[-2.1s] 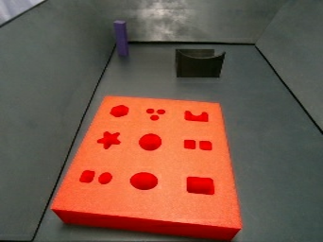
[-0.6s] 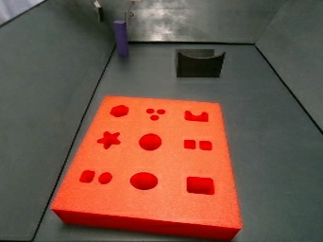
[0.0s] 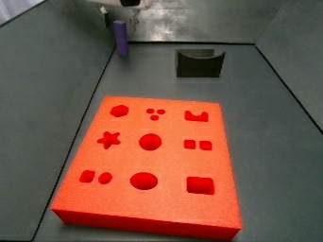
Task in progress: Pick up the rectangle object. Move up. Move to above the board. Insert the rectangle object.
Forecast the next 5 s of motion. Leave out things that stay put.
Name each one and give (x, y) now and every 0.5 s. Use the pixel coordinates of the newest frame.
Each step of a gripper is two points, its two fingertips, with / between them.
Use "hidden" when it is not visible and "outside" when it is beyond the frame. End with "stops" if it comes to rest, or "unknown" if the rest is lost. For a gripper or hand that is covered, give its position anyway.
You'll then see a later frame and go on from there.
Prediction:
purple rectangular peg: (121, 38) (121, 38) (120, 38) (120, 37) (121, 31) (120, 20) (120, 6) (119, 0) hidden hidden hidden
gripper: (133, 31)/(110, 27) (134, 38)/(111, 33) (126, 36)/(116, 34) (127, 36)/(117, 34) (128, 29)/(117, 28) (127, 16)/(116, 15) outside outside outside outside outside

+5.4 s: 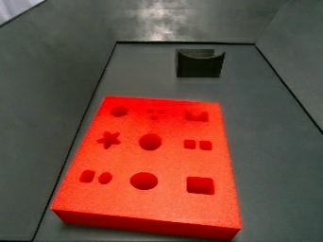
purple rectangular peg: hidden hidden hidden (185, 59) (186, 105) (198, 134) (205, 153) (216, 165) (218, 164) (217, 156) (213, 160)
gripper: outside outside outside (205, 46)/(172, 45) (204, 109)/(172, 107) (215, 140)/(183, 137) (216, 162)/(183, 159) (229, 170)/(195, 167) (233, 166)/(200, 164) (231, 157)/(199, 156) (227, 164)/(195, 163)

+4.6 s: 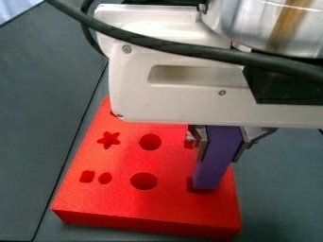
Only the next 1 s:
purple rectangular peg: (217, 154) (213, 162) (210, 173)
gripper: (231, 156)/(200, 155) (227, 165)/(194, 164) (225, 172)/(193, 171)

